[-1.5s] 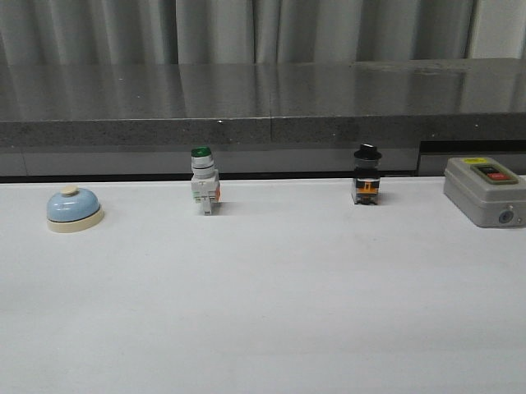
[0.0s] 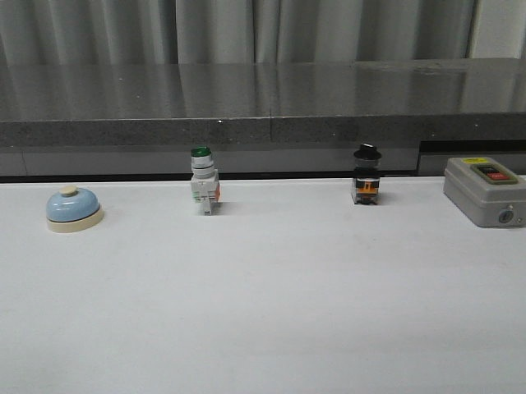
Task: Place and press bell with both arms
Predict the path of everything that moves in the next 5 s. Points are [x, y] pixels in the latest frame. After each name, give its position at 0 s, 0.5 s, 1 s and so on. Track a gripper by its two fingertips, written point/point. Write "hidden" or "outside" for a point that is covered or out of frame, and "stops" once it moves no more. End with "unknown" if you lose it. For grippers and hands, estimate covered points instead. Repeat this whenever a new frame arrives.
blue call bell with cream base: [75, 210] [75, 210] [75, 210] [75, 210] [74, 210] [74, 210] [75, 210] [69, 187] [96, 160] [200, 179] [263, 200]
robot's left gripper: outside outside outside outside/[25, 85] [29, 144]/[85, 141] [46, 201]/[99, 199] [66, 211]/[113, 210] [64, 210]/[99, 212] [50, 97]/[89, 99] [198, 100]/[236, 105] [264, 216]/[300, 231]

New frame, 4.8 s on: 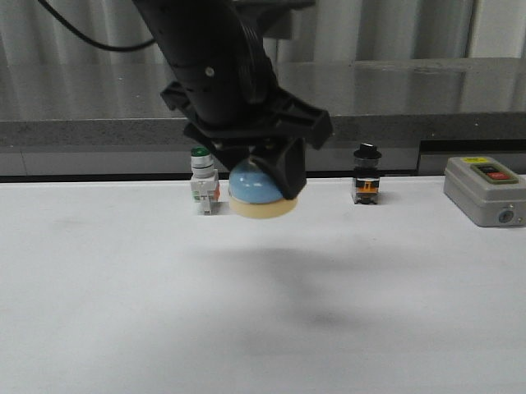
blue call bell with cream base: [262, 190] [265, 215] [268, 241] [270, 262] stops
robot's left gripper: [255, 178]/[293, 191] [264, 255]/[300, 271] [261, 253]/[309, 274] [265, 192]/[318, 207] [133, 9]/[189, 1] outside outside stops

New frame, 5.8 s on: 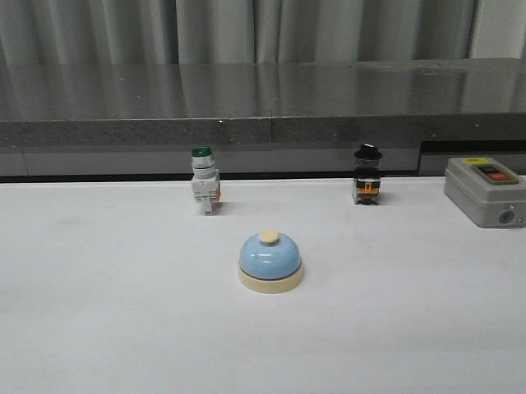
robot's right gripper: outside outside outside outside outside [408, 134]/[408, 134] [282, 186]/[282, 186] [265, 218]/[265, 218] [265, 236]/[265, 236] [270, 163]/[270, 163] [340, 61]/[340, 61]

